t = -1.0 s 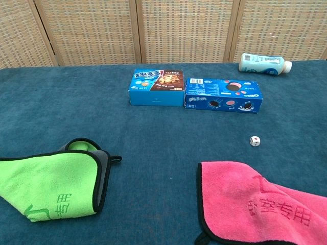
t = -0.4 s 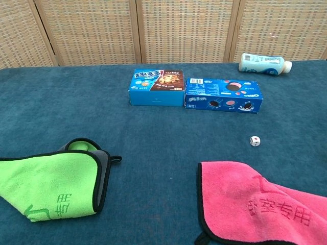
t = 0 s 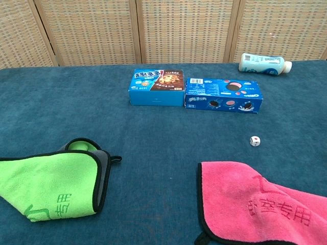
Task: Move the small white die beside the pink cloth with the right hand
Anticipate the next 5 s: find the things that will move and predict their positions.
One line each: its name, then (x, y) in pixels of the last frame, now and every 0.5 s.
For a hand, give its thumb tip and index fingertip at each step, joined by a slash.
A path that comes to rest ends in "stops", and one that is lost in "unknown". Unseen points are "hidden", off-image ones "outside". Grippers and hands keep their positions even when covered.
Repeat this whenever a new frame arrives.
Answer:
five-fingered robot hand: outside outside outside (288, 117)/(275, 91) (261, 136)/(249, 115) (258, 139)/(248, 123) (258, 143)/(249, 129) (260, 145)/(250, 132) (261, 146)/(251, 133) (259, 146)/(252, 134) (257, 146)/(252, 136)

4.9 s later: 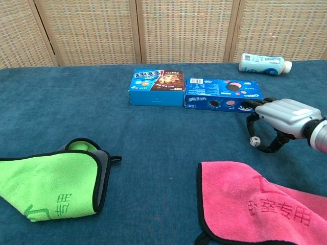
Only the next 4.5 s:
small white die: (255, 141) (256, 141) (258, 134) (256, 104) (254, 83) (237, 130) hidden hidden hidden hidden
five-fingered robot hand: (258, 146)/(252, 136) (256, 146)/(252, 136) (258, 139)/(254, 129) (257, 108)/(253, 99) (255, 87)/(251, 78) (259, 88)/(237, 61) (273, 98)/(248, 64) (326, 106)/(303, 68) outside outside

